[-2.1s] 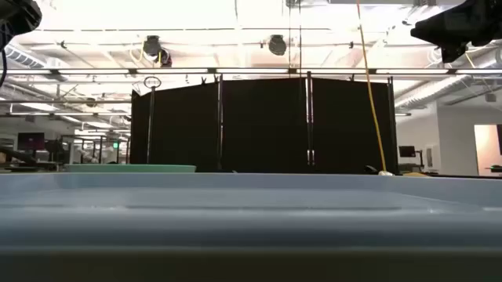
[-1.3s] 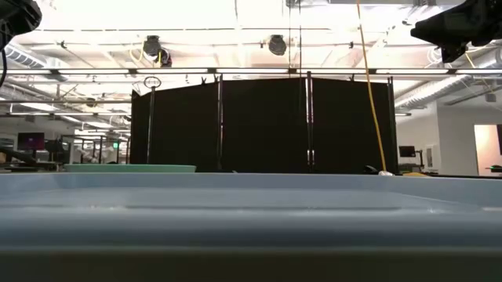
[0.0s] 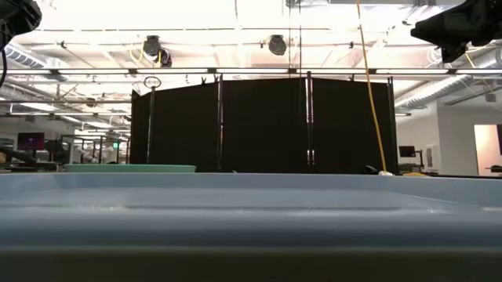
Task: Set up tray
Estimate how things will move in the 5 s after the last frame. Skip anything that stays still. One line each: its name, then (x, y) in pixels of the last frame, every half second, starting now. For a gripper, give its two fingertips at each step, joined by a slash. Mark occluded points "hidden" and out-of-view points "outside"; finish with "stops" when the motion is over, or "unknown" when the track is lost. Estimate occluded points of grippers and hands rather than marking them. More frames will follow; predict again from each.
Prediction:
robot's left gripper: outside outside outside outside outside (77, 30)/(72, 14) (116, 34)/(115, 19) (157, 54)/(159, 44) (135, 117)/(140, 115) (159, 146)/(163, 146) (160, 155)/(167, 158)
robot's right gripper: (420, 21)/(416, 26) (420, 21)/(416, 26) (420, 20)/(416, 27) (419, 13)/(416, 22) (417, 7)/(413, 17) (420, 7)/(415, 16) outside outside/(420, 1) outside/(416, 3) outside/(415, 9) (420, 4)/(414, 15)

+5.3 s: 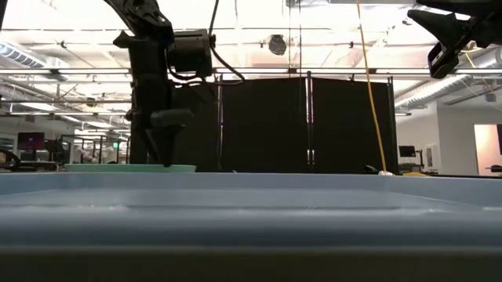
green plate: (129, 173) (133, 169) (136, 165) (153, 145) (189, 101) (201, 102) (207, 113) (213, 125) (210, 110) (210, 136) (215, 139)
robot's left gripper: (157, 162)/(166, 168) (155, 172)/(159, 176) (151, 173)/(151, 173) (154, 161)/(154, 161) (194, 78)/(194, 78) outside (154, 47)/(153, 46) (135, 98)/(134, 97) (107, 80)/(104, 78) (98, 119)/(92, 117) (121, 126)/(100, 117)

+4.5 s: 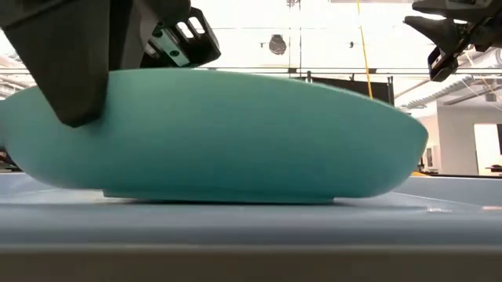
green plate: (210, 136) (215, 139) (206, 136) (202, 171) stops
robot's left gripper: (98, 119)/(92, 117) (121, 126)/(100, 117) (107, 123)/(81, 111) (134, 135)/(58, 98) (189, 57)/outside outside outside outside outside outside outside
robot's right gripper: (417, 12)/(411, 22) (417, 12)/(411, 22) (417, 12)/(411, 22) (417, 12)/(411, 22) (417, 13)/(410, 23) (416, 19)/(410, 29) (417, 15)/(411, 25) outside outside outside outside

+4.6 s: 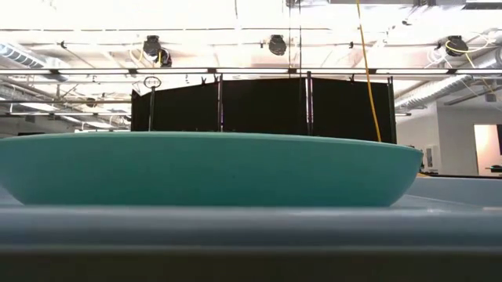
blue ribbed bowl: hidden hidden hidden hidden hidden (497, 105) (443, 83) (352, 47) (284, 53) (257, 77) (238, 91)
robot's right gripper: outside outside outside outside outside outside outside outside (350, 5)/(350, 5) (327, 49)/(327, 49) (325, 65)/(325, 65)

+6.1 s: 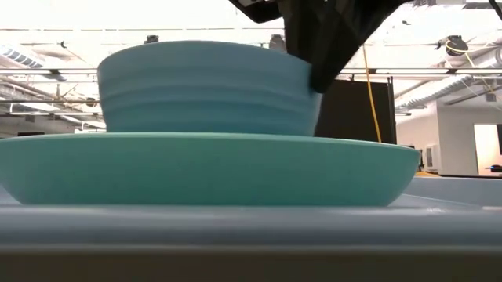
pink cup: hidden hidden hidden hidden hidden hidden hidden hidden hidden (33, 8) (122, 9)
robot's right gripper: (317, 80)/(302, 82) (346, 80)/(310, 82) outside (332, 7)/(316, 7) outside outside outside outside outside (414, 2)/(397, 13) (442, 46)/(423, 58)

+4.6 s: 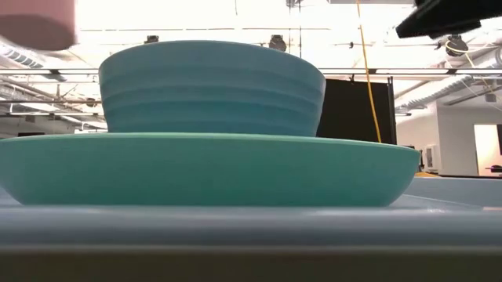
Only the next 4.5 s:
pink cup: (33, 8) (144, 10) (243, 20) (292, 63) (342, 107) (346, 126) (344, 136) (346, 139) (337, 139) (324, 138)
robot's left gripper: outside outside outside (300, 37)/(300, 37) (341, 75)/(340, 75) (336, 106)/(336, 106) (338, 120)/(338, 120) (336, 124)/(335, 123) (334, 125)/(335, 124) (325, 126)/(325, 124)
robot's right gripper: (422, 10)/(404, 22) (457, 41)/(435, 55) outside/(479, 72) outside/(484, 117) (500, 127)/(482, 137) stops

